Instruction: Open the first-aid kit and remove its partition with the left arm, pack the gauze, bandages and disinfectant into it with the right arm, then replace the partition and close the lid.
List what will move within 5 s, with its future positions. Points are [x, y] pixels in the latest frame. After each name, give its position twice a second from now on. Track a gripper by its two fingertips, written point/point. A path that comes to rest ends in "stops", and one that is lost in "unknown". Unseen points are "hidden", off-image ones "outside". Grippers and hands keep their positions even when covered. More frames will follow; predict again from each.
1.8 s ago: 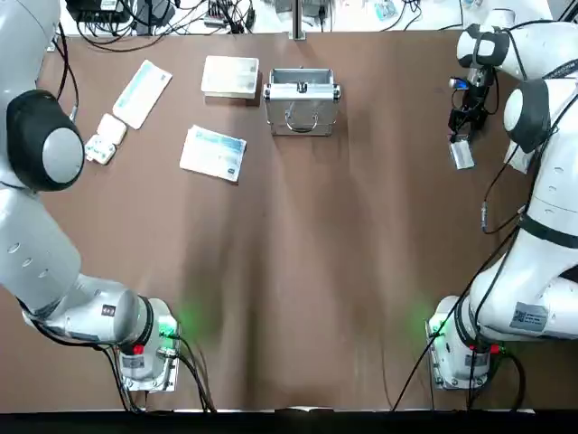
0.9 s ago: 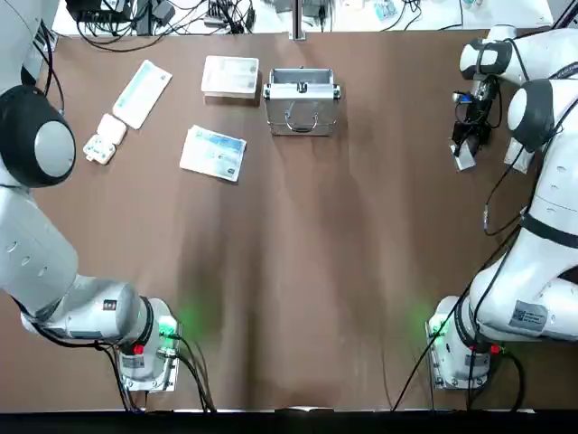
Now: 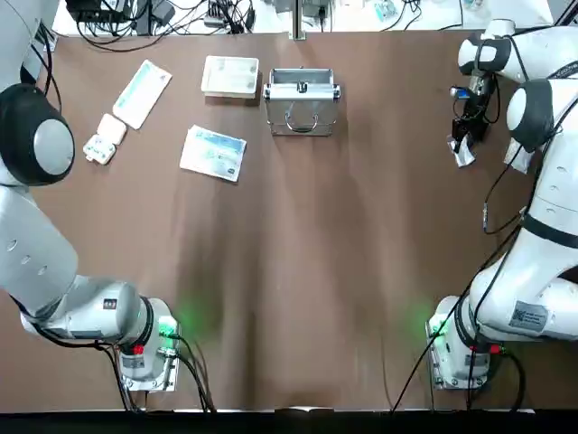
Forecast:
small white packet: [461, 151] [459, 148] [452, 145] [414, 116] [362, 92] [313, 81] hidden hidden hidden hidden hidden
right gripper: [456, 152]/[468, 151] [459, 148]/[464, 148] [453, 143]/[457, 144] [415, 113]/[418, 114] [363, 90]/[366, 91] [315, 78]/[318, 79] [307, 74]/[314, 78] [310, 71]/[321, 79] [313, 68]/[328, 80] [383, 74]/[398, 83] [451, 86]/[466, 93]

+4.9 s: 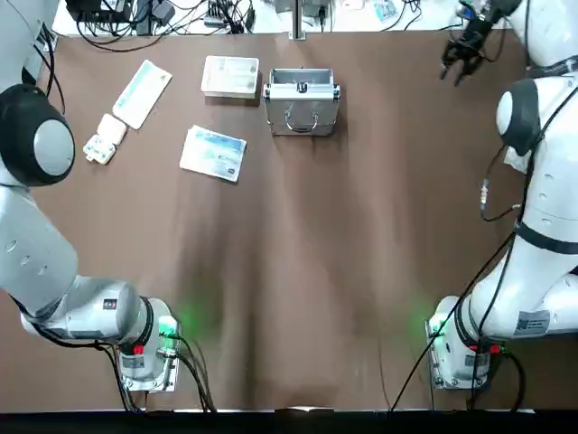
right gripper: [442, 79]/[456, 86] [478, 108]/[493, 114] [514, 137]/[529, 143] [516, 145]/[530, 149] [512, 149]/[527, 152] [507, 152]/[523, 154] [502, 150]/[518, 154] [500, 149]/[516, 154] [498, 149]/[514, 155] [498, 149]/[511, 155] [501, 150]/[509, 154]

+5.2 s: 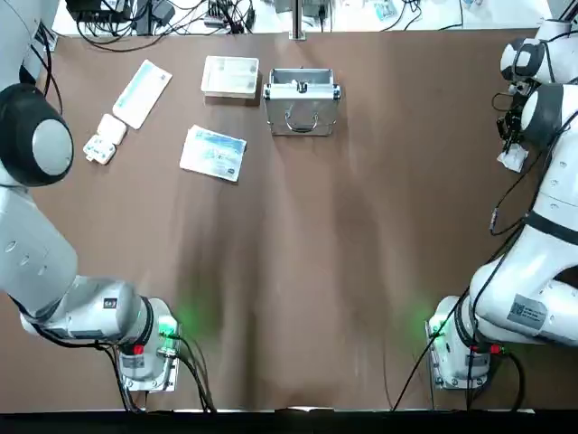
white gauze packet: [513, 156] [506, 150] [467, 124] [406, 85] [351, 65] [325, 65] hidden hidden hidden hidden hidden
left gripper: outside outside outside outside outside outside outside outside [178, 37]/[204, 35] [200, 62]/[224, 59] [211, 78]/[233, 74]
right gripper: [503, 151]/[508, 154] [497, 144]/[500, 146] [459, 114]/[462, 116] [399, 71]/[403, 72] [346, 51]/[349, 52] [316, 61]/[320, 62] [304, 83]/[308, 84] [294, 85]/[307, 90] [289, 80]/[310, 87] [320, 54]/[342, 64] [384, 21]/[408, 33]

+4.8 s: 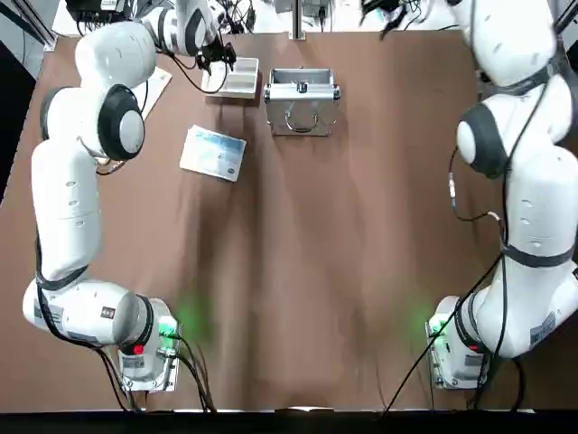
white partition tray: [230, 77] [230, 77] [230, 77] [230, 77] [230, 77] [232, 75] [228, 63] [225, 37] [239, 29] [261, 36] [283, 46]
left gripper: [210, 75]/[232, 71] [212, 82]/[234, 78] [215, 86]/[234, 84] [218, 87]/[232, 85] [222, 86]/[228, 85] [224, 84]/[228, 83] [220, 72]/[225, 71] [216, 49]/[221, 48] [230, 42]/[234, 41] [251, 50]/[256, 49] [273, 61]/[278, 60]
right gripper: [359, 26]/[381, 40] [421, 14]/[447, 22] [462, 8]/[491, 11] [470, 13]/[500, 14] [486, 13]/[519, 14] [487, 15]/[520, 14] [489, 17]/[523, 16] stops

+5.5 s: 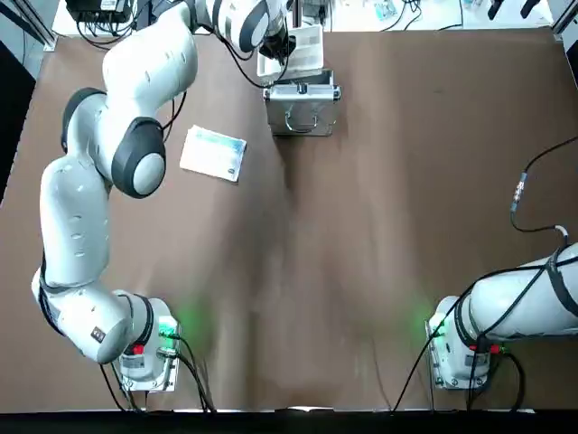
white partition tray: [291, 51] [296, 61] [299, 70] [301, 76] [302, 82] [302, 85] stops
left gripper: [281, 65]/[285, 64] [286, 75]/[290, 74] [290, 83]/[294, 82] [293, 89]/[297, 88] [294, 94]/[298, 93] [294, 96]/[299, 95] [290, 97]/[303, 95] [282, 75]/[303, 72] [270, 52]/[297, 47] [262, 58]/[289, 52] [282, 109]/[290, 101]

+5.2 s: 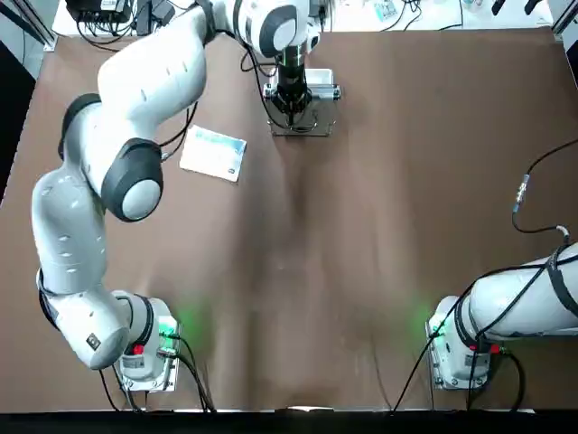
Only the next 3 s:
left gripper: [290, 129]/[291, 121] [292, 97]/[293, 90] [287, 56]/[289, 50] outside outside outside outside

